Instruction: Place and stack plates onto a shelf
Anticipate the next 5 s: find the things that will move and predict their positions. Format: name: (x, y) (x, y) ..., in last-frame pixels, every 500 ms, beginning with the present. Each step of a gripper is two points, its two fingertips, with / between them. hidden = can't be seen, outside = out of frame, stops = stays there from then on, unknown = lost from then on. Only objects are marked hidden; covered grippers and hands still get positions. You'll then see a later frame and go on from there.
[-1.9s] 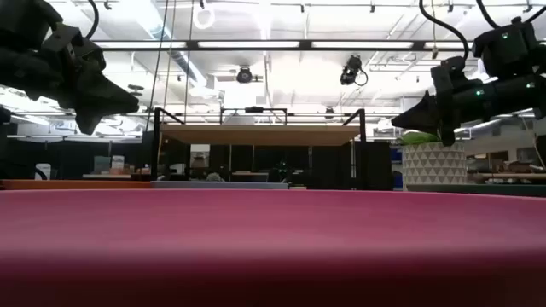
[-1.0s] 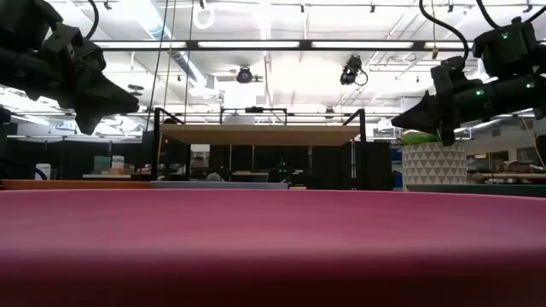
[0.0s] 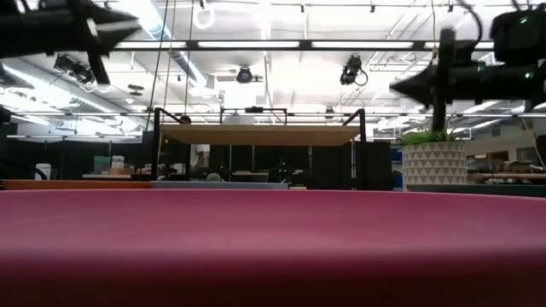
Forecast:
dark green plate: (488, 197) (488, 197) (488, 197) (488, 197) (488, 197) (488, 197) (488, 197) (488, 197) (439, 141) (377, 71) (318, 68)
robot's left gripper: (143, 26)/(141, 19) outside outside (162, 2)/outside outside outside outside outside outside outside outside
robot's right gripper: (390, 83)/(390, 84) (378, 20)/(378, 21) (414, 100)/(414, 101) (433, 147)/(433, 152) (435, 166)/(436, 171) (441, 147)/(442, 155) (474, 145)/(463, 151) (510, 202)/(493, 199) (509, 192)/(508, 191) (446, 26)/(445, 27) (321, 42)/(321, 43)

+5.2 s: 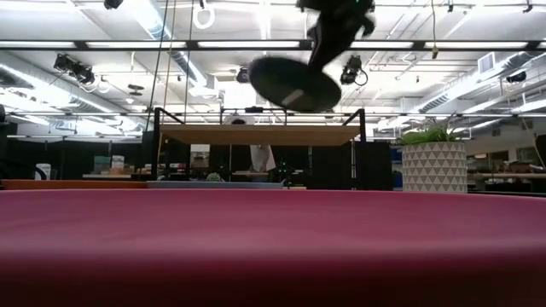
dark green plate: (295, 84) (304, 114) (304, 118) stops
dark orange plate: (75, 191) (75, 191) (75, 191) (75, 191) (75, 191) (73, 188) (71, 183) (75, 157) (111, 49) (260, 31) (273, 60)
robot's left gripper: outside outside outside (104, 64)/(105, 43) (89, 128)/(82, 120) (77, 169)/(64, 171) (42, 198)/(32, 202) (13, 149)/(12, 149) outside outside (297, 83)/(296, 84)
robot's right gripper: (309, 77)/(309, 77) (316, 110)/(316, 110) (314, 82)/(313, 83) (347, 47)/(347, 54) (346, 33)/(345, 40) (335, 25)/(335, 32) (332, 24)/(332, 31) (333, 25)/(332, 32) (333, 32)/(333, 37) (352, 3)/(353, 8) outside

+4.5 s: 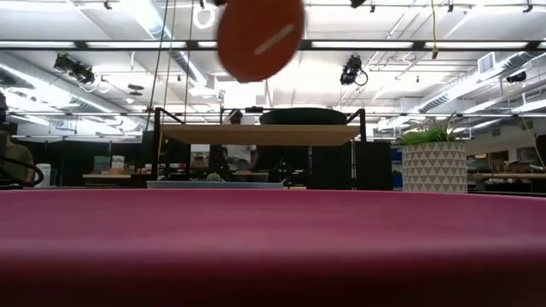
dark orange plate: (260, 31) (273, 60) (286, 90) (297, 113) stops
robot's left gripper: outside (297, 83)/(296, 84) (298, 88)/(298, 88) (278, 30)/(275, 16) (229, 48)/(219, 29) (113, 130)/(97, 113) (84, 169)/(77, 161) (55, 207)/(51, 202) (44, 192)/(44, 192) (137, 78)/(137, 78) (188, 85)/(188, 85)
robot's right gripper: (352, 3)/(353, 8) outside outside outside outside outside outside outside outside outside outside/(344, 6)

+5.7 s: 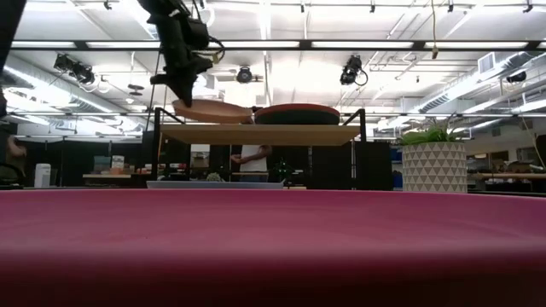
beige plate: hidden hidden hidden hidden hidden hidden hidden hidden hidden (15, 36) (153, 22)
robot's left gripper: (188, 106)/(188, 106) (196, 114)/(196, 114) (198, 114)/(201, 113) (218, 65)/(220, 59) outside outside outside outside outside outside (147, 66)/(147, 66)

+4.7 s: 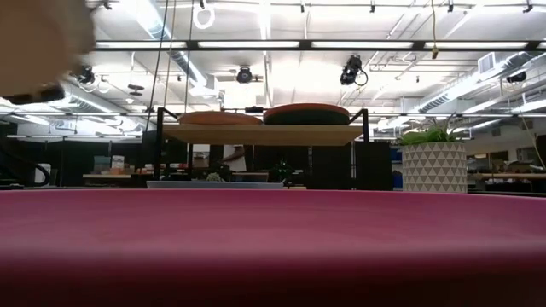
beige plate: (15, 36) (197, 26) (220, 83) (223, 108) (219, 113) stops
magenta plate: (273, 249) (273, 249) (273, 249) (273, 249) (273, 249) (273, 249) (273, 249) (273, 249) (273, 249) (274, 164) (274, 48)
robot's left gripper: outside (170, 60)/(170, 59) (191, 88)/(191, 88) (193, 108)/(195, 108) (203, 92)/(211, 85) (232, 51)/(228, 39) (241, 81)/(232, 69) (224, 95)/(219, 68) (192, 187)/(200, 168) (159, 226)/(163, 218) (194, 108)/(195, 107)

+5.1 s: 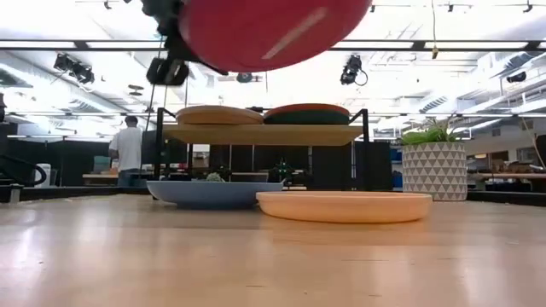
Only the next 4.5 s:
magenta plate: (275, 17) (277, 55) (300, 97) (304, 107) (306, 111) stops
blue plate: (215, 194) (215, 194) (215, 194) (215, 194) (215, 194) (215, 194) (215, 194) (215, 194) (206, 180) (283, 43)
robot's left gripper: (225, 73)/(226, 72) (243, 63)/(243, 63) (266, 102)/(266, 102) (270, 105)/(278, 98) (271, 67)/(268, 57) (238, 121)/(233, 113) (204, 180)/(200, 177) (204, 192)/(199, 193) (198, 176)/(198, 176) outside
robot's right gripper: outside outside outside outside/(345, 1) (347, 5)/(351, 9) (352, 9)/(355, 13) stops

